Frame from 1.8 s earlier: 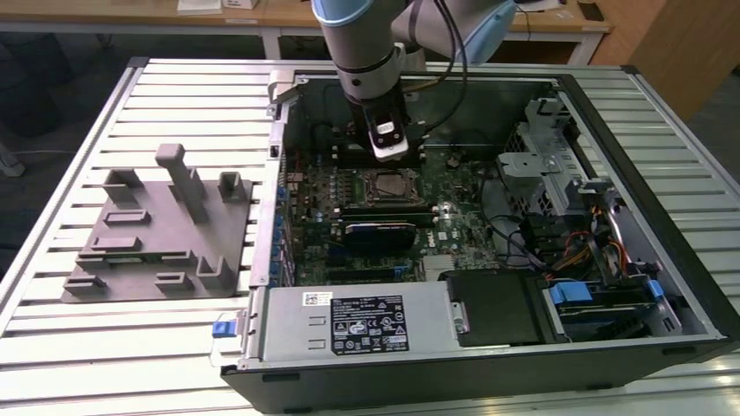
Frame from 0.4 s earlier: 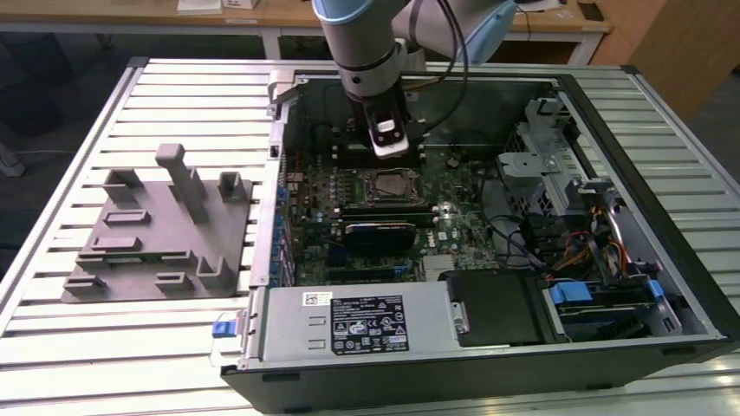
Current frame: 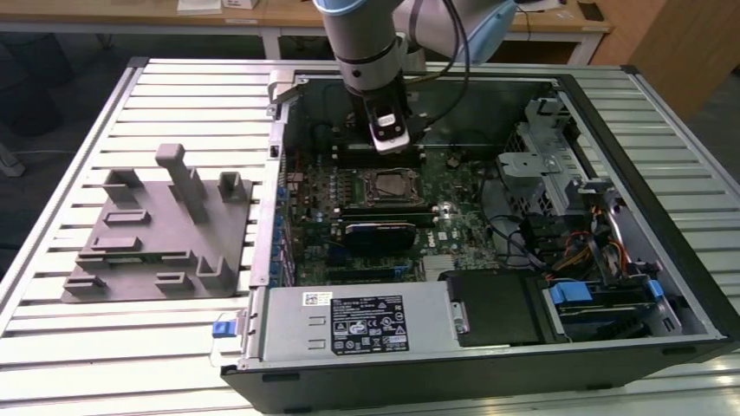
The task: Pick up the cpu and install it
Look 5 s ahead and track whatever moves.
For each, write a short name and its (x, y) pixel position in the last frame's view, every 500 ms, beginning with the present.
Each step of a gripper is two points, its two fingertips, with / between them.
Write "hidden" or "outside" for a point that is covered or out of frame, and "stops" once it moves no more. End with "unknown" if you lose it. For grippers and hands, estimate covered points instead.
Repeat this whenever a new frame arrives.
gripper: (395, 159)/(395, 159) (396, 154)/(396, 154) (396, 152)/(396, 152) (396, 152)/(396, 152) (395, 156)/(395, 156) (395, 162)/(395, 161) (395, 167)/(395, 167) (396, 173)/(395, 173) (391, 177)/(391, 177) stops

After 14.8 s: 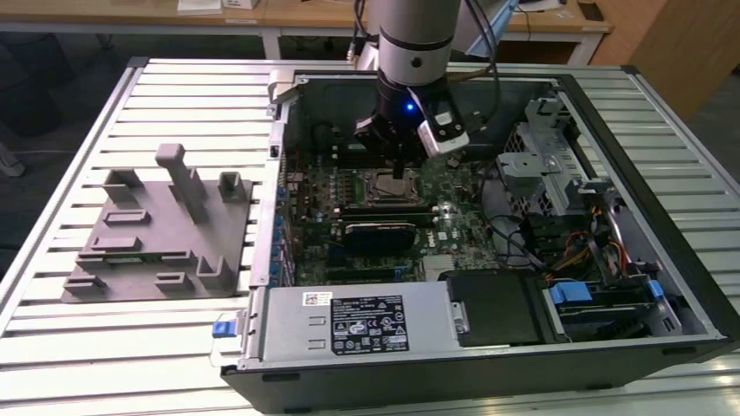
gripper: (398, 175)/(398, 175) (398, 179)/(398, 179) (398, 184)/(398, 184) (399, 189)/(398, 189) (398, 189)/(398, 189) (397, 190)/(397, 190) (395, 191)/(394, 191) (393, 192)/(393, 192) (392, 194)/(391, 194) (384, 197)/(384, 197) (379, 198)/(379, 198)

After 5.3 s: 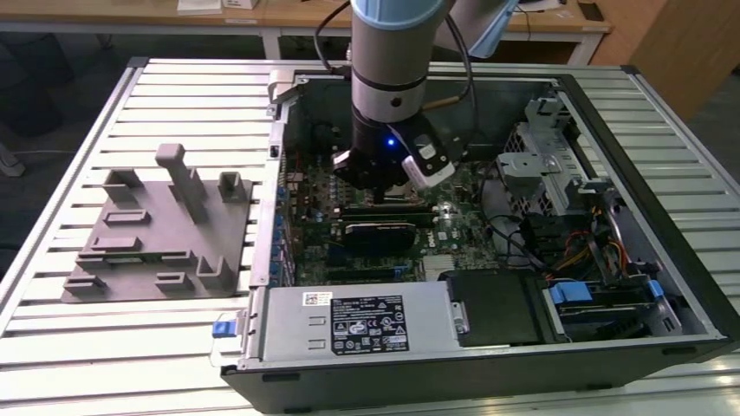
gripper: (378, 199)/(377, 199) (375, 201)/(374, 201) (373, 201)/(372, 201) (372, 202)/(371, 202) (370, 203)/(370, 203) (369, 203)/(368, 203) (368, 202)/(367, 202) stops

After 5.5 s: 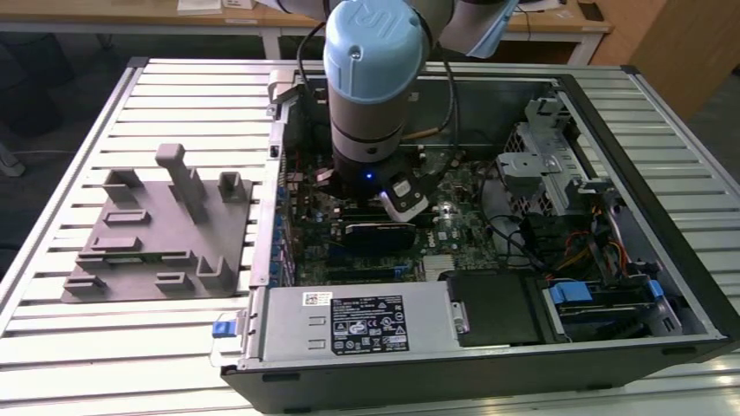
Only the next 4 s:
gripper: (362, 202)/(361, 202) (362, 202)/(361, 202) (362, 197)/(362, 197) (363, 194)/(362, 194) (363, 194)/(363, 194) (369, 195)/(369, 195) (373, 191)/(372, 191) (375, 188)/(375, 188) (381, 188)/(381, 188)

